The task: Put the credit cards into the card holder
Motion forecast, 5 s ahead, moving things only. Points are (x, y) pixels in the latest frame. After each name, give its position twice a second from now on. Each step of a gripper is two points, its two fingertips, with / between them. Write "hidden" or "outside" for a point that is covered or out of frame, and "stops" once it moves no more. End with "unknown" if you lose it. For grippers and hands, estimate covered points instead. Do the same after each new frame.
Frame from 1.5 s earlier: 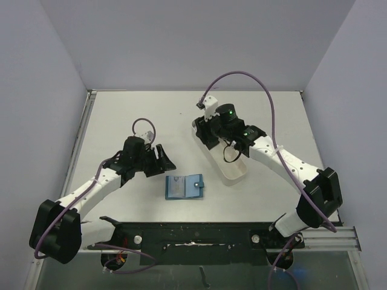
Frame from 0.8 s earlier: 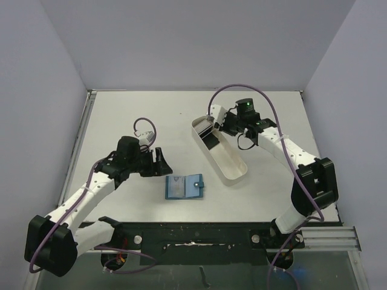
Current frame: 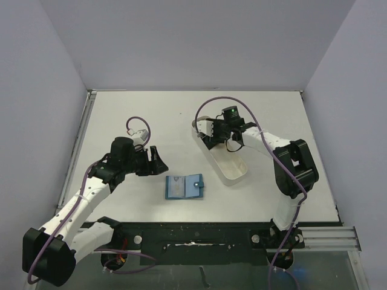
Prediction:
robot's left gripper: (157, 168)/(167, 168) (156, 168)/(167, 167) (156, 168)/(167, 167) (156, 168)/(167, 167) (156, 168)/(167, 167) (156, 168)/(167, 167) (156, 168)/(167, 167) (155, 167)/(166, 167) (155, 167)/(165, 166) (157, 164)/(168, 163) (162, 158)/(170, 156)
robot's right gripper: (211, 136)/(211, 128) (209, 136)/(209, 124) (208, 131)/(208, 120) (207, 133)/(207, 122) (207, 129)/(206, 122) (207, 128)/(206, 122) (206, 124)/(206, 121) (207, 125)/(207, 124) (211, 123)/(211, 123) (211, 124)/(211, 124) (180, 153)/(180, 153)

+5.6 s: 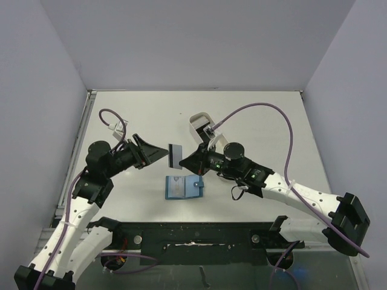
silver card with black stripe: (175, 156) (170, 162) (172, 163) (169, 165) (170, 170) (176, 177) (180, 183) (182, 186) stops
robot's left gripper: (162, 153)/(168, 151) (168, 157)/(169, 157) (169, 158)/(169, 158) (165, 161)/(165, 161) (168, 166)/(168, 166) (178, 176)/(178, 176) (181, 180)/(181, 180) (181, 182)/(181, 182) stops
robot's right gripper: (180, 163)/(180, 163) (175, 168)/(175, 168) (177, 167)/(178, 167) (185, 169)/(190, 168) (189, 174)/(196, 173) (195, 182)/(199, 181) (197, 183)/(200, 182) (197, 183)/(200, 182) (197, 183)/(199, 182) (196, 184)/(199, 183) (198, 186)/(201, 185)

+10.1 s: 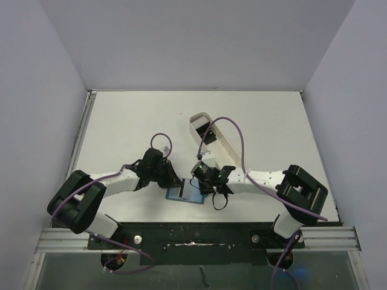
silver card with black stripe: (186, 188) (187, 188) (187, 189) (187, 190) (192, 191) (195, 192) stops
robot's left gripper: (182, 185)/(182, 185) (184, 185)/(184, 185) (180, 185)/(183, 184) (181, 186)/(185, 184) (187, 188)/(191, 186) (190, 189)/(194, 188) (183, 188)/(189, 186) (173, 184)/(181, 182) (173, 186)/(180, 183) (173, 187)/(180, 184) (173, 189)/(179, 186)
robot's right gripper: (203, 189)/(205, 189) (203, 189)/(205, 189) (203, 190)/(205, 189) (204, 191)/(206, 190) (204, 191)/(205, 191) (204, 191)/(206, 190) (205, 188)/(208, 188) (200, 187)/(204, 186) (201, 190)/(205, 189) (201, 189)/(204, 189) (187, 184)/(190, 184)

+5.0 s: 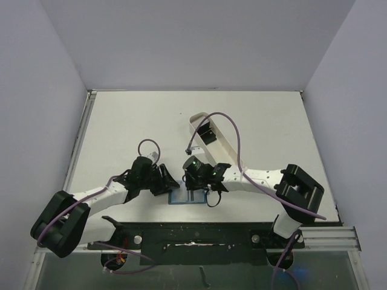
robot's left gripper: (173, 189)/(179, 186) (173, 190)/(179, 186) (174, 189)/(180, 186) (173, 187)/(179, 184) (174, 186)/(180, 183) (176, 188)/(181, 185) (174, 187)/(180, 184) (175, 188)/(180, 186) (177, 187)/(180, 185) (186, 184)/(189, 183) (191, 186)/(195, 184)
robot's right gripper: (187, 185)/(190, 184) (188, 188)/(190, 188) (188, 188)/(189, 188) (188, 188)/(189, 188) (189, 188)/(190, 188) (189, 188)/(190, 188) (188, 188)/(189, 188) (188, 188)/(189, 188) (190, 185)/(193, 184) (202, 169)/(207, 169) (212, 151)/(221, 150)

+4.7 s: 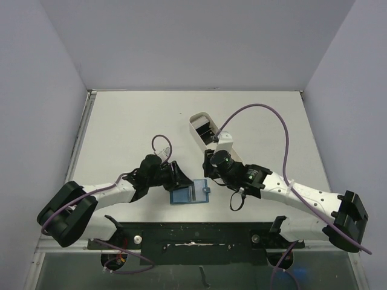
black credit card: (203, 128) (203, 128) (203, 128) (203, 128) (203, 128) (204, 128) (204, 128) (210, 126) (204, 143) (198, 163) (191, 182)
robot's left gripper: (189, 185)/(193, 183) (192, 186)/(196, 185) (183, 173)/(194, 171) (160, 158)/(175, 159) (152, 160)/(168, 162) (151, 159)/(166, 161) (150, 159)/(166, 161) (152, 161)/(166, 163) (163, 179)/(171, 179) (173, 187)/(174, 187) (173, 191)/(173, 191)
robot's right gripper: (205, 165)/(212, 164) (213, 148)/(222, 146) (215, 131)/(222, 132) (210, 126)/(213, 129) (209, 128)/(211, 132) (207, 131)/(208, 132) (208, 130)/(208, 130) (213, 124)/(213, 124) (214, 136)/(214, 136) (199, 166)/(199, 166) (193, 181)/(193, 181)

